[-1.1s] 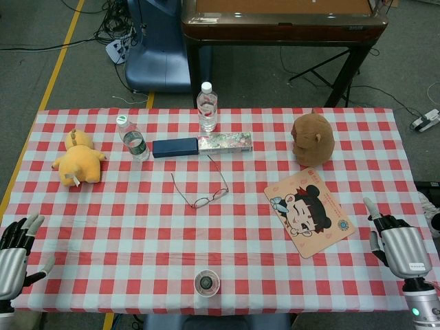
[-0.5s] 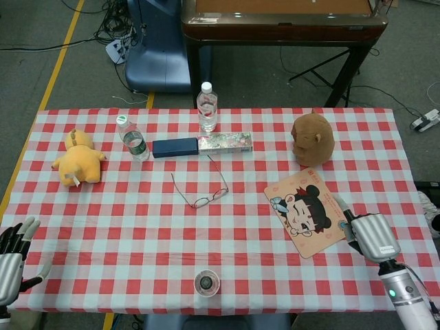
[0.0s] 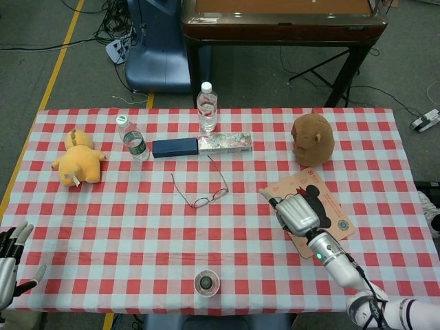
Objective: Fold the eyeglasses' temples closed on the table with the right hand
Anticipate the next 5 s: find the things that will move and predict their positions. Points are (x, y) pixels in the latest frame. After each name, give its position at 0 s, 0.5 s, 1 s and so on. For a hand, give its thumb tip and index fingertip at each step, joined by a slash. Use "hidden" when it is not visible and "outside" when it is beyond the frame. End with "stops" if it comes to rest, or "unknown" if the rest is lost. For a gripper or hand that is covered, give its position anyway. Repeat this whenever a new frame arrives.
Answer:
thin-framed eyeglasses: (203, 189) (203, 189) (205, 191) (218, 207) (219, 208) (219, 209) (218, 211) (215, 216) stops
left hand: (44, 265)/(32, 225) (36, 267)/(23, 228) (32, 269)/(16, 229) (34, 270)/(19, 230) (34, 270)/(20, 231) (37, 270)/(23, 231) (35, 271)/(22, 232) (31, 272)/(16, 233) (31, 273)/(16, 233) (32, 273)/(16, 233) (26, 274)/(9, 235)
right hand: (277, 212)/(260, 190) (239, 207)/(221, 188) (231, 204)/(215, 186) (241, 215)/(224, 198) (251, 208)/(233, 189) (259, 210)/(242, 189) (251, 223)/(233, 201) (234, 227)/(218, 207) (229, 234)/(210, 215) (220, 244)/(199, 224) (200, 241)/(182, 221)

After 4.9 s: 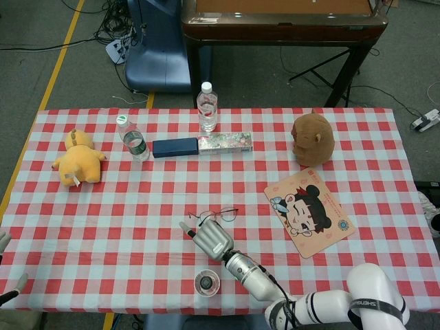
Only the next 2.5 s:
left hand: (26, 274)/(10, 235) (24, 274)/(7, 235) (28, 273)/(12, 233) (32, 274)/(16, 234) (33, 273)/(18, 233) (33, 270)/(18, 230)
right hand: (200, 243)/(181, 223) (202, 233)/(188, 210) (220, 234)/(207, 210) (233, 233)/(221, 210) (242, 228)/(228, 203) (286, 221)/(272, 192)

